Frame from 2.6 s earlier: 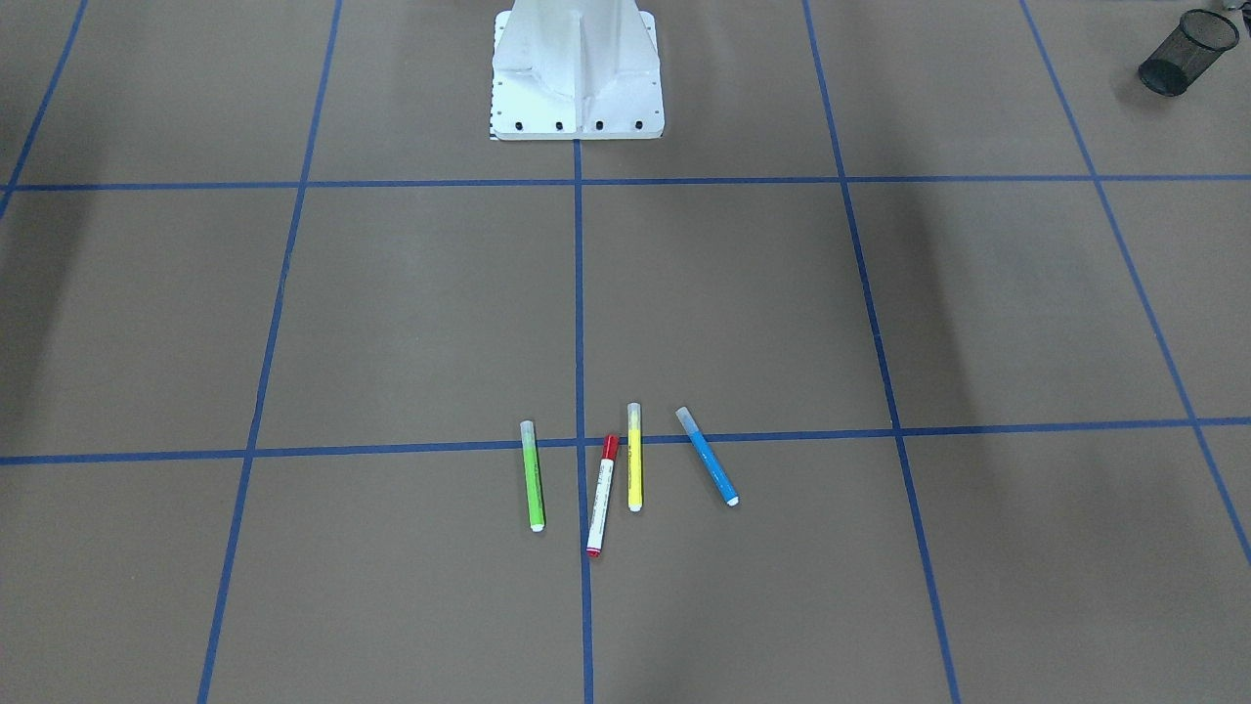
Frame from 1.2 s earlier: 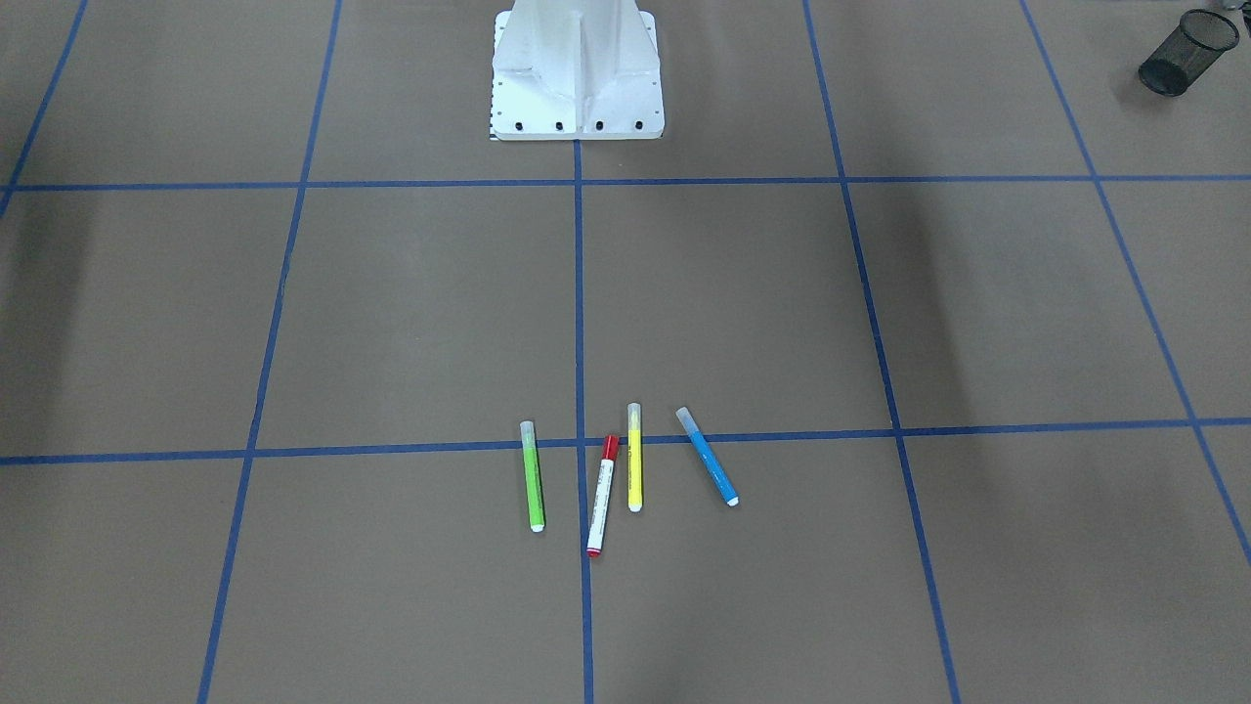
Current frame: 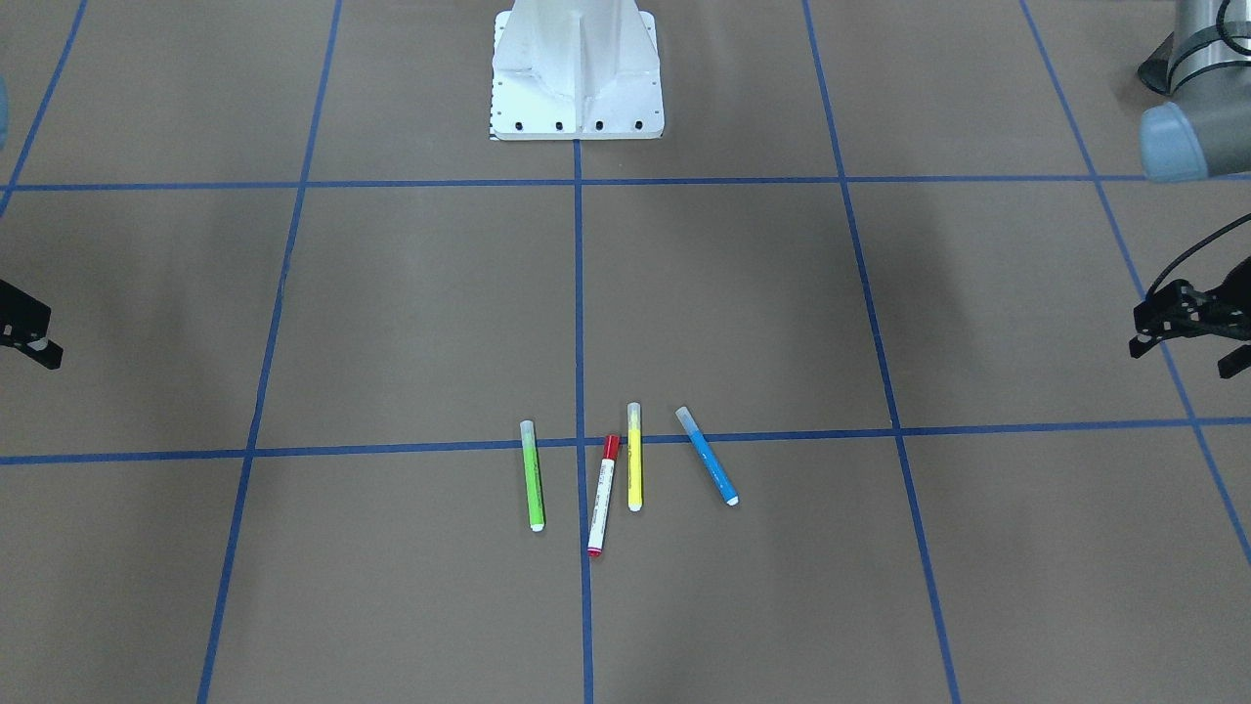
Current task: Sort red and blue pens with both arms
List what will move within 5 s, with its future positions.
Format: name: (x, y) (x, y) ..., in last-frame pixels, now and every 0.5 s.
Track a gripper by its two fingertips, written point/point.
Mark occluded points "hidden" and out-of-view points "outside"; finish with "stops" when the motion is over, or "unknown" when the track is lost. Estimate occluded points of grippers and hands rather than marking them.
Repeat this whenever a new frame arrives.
robot's left gripper: (1200, 380)/(1116, 360) (1127, 406)/(1042, 383) (1116, 417)/(1028, 392) (1116, 419)/(1029, 394) stops
robot's right gripper: (86, 363)/outside (289, 360)/(206, 390) (499, 386)/(420, 420) (671, 392)/(601, 430) (716, 395)/(657, 429) (716, 399)/(663, 430) (717, 410)/(671, 436) (717, 414)/(679, 435) (713, 419)/(684, 435) stops

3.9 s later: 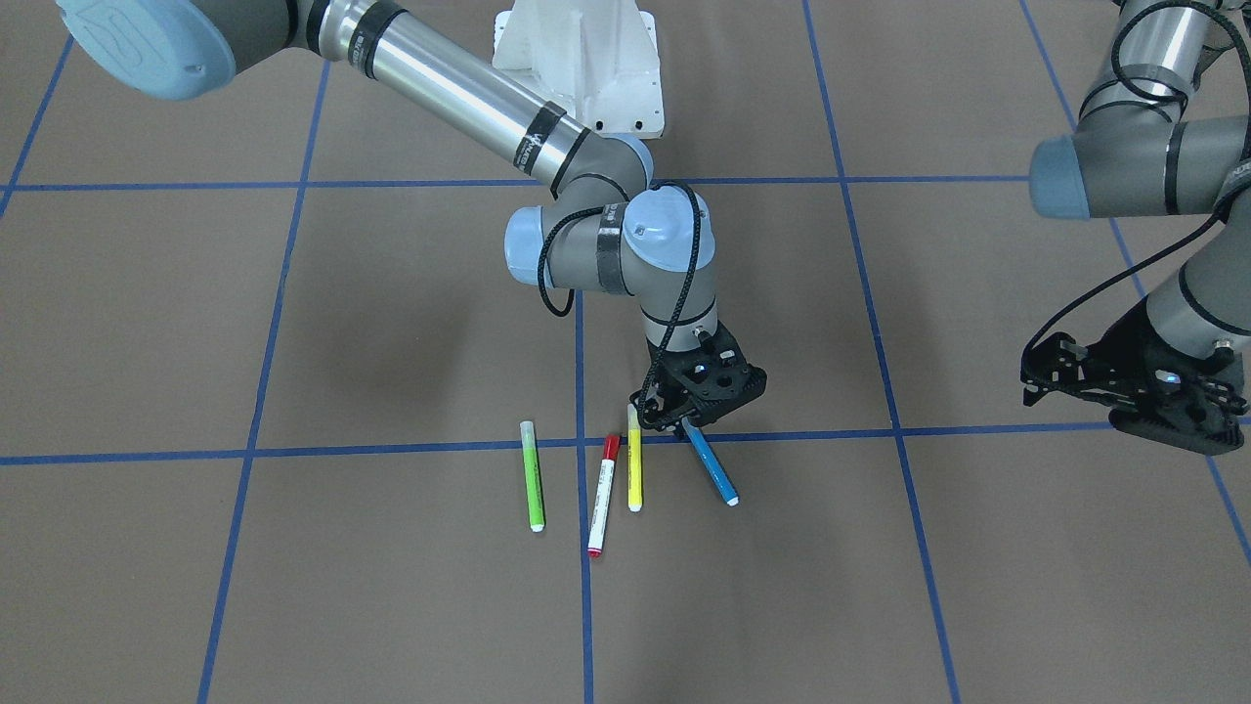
blue pen: (708, 456) (710, 456) (713, 456) (700, 470) (647, 522) (538, 578) (383, 623) (341, 627) stops
robot's left gripper: (1117, 425)/(1030, 401) (1117, 425)/(1030, 401) (1117, 425)/(1030, 402) (1117, 426)/(1030, 402) (1070, 435)/(983, 415) (893, 469)/(812, 451) (704, 480)/(626, 468) (627, 466)/(562, 454) (618, 467)/(567, 458) (613, 462)/(574, 454) (614, 462)/(579, 455)
robot's right gripper: (713, 419)/(684, 435) (712, 417)/(684, 432) (706, 419)/(687, 429) (711, 424)/(700, 430) (699, 449)/(686, 455) (539, 521)/(523, 525) (385, 564)/(369, 567) (354, 566)/(338, 568) stops

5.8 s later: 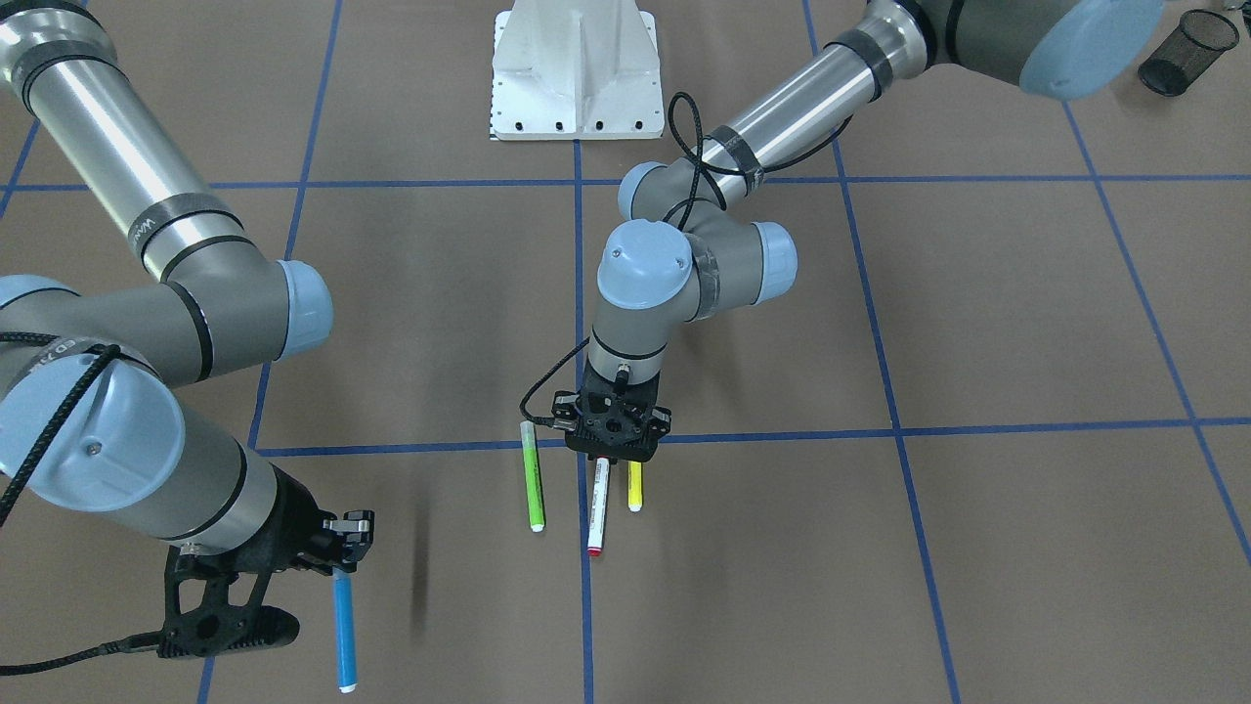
blue pen: (344, 626) (319, 623) (294, 620) hidden hidden hidden hidden hidden hidden hidden hidden
red and white pen: (598, 497) (596, 491) (595, 486) (696, 477) (818, 468) hidden hidden hidden hidden hidden hidden
robot's left gripper: (611, 461)/(594, 458) (610, 460)/(597, 458) (598, 444)/(583, 441) (711, 425)/(696, 425) (880, 406)/(866, 409) (1076, 340)/(1064, 340) outside/(1248, 292) outside outside outside outside
robot's right gripper: (355, 564)/(339, 567) (353, 565)/(337, 567) (315, 560)/(299, 562) (168, 546)/(152, 546) outside outside outside outside outside outside outside

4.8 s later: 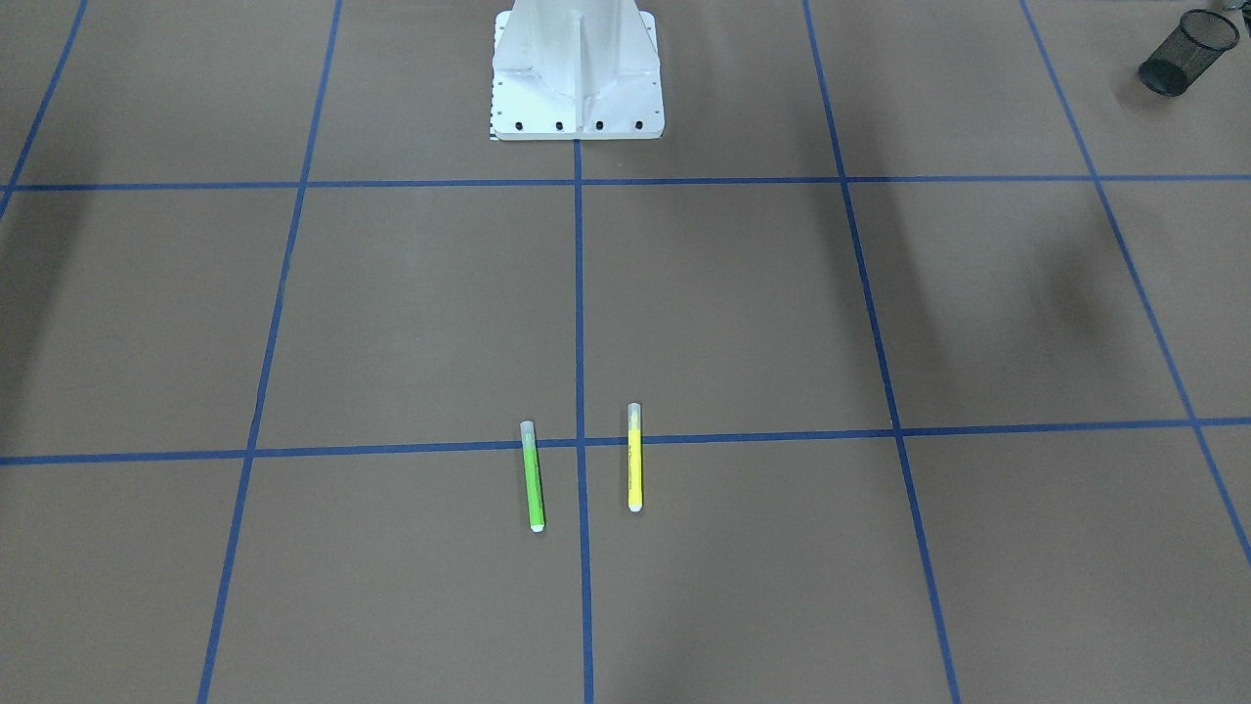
red and white pen: hidden hidden (1244, 19) (1234, 9) (1221, 4) (1216, 7) (1212, 10) (1196, 27) (1187, 38) stops

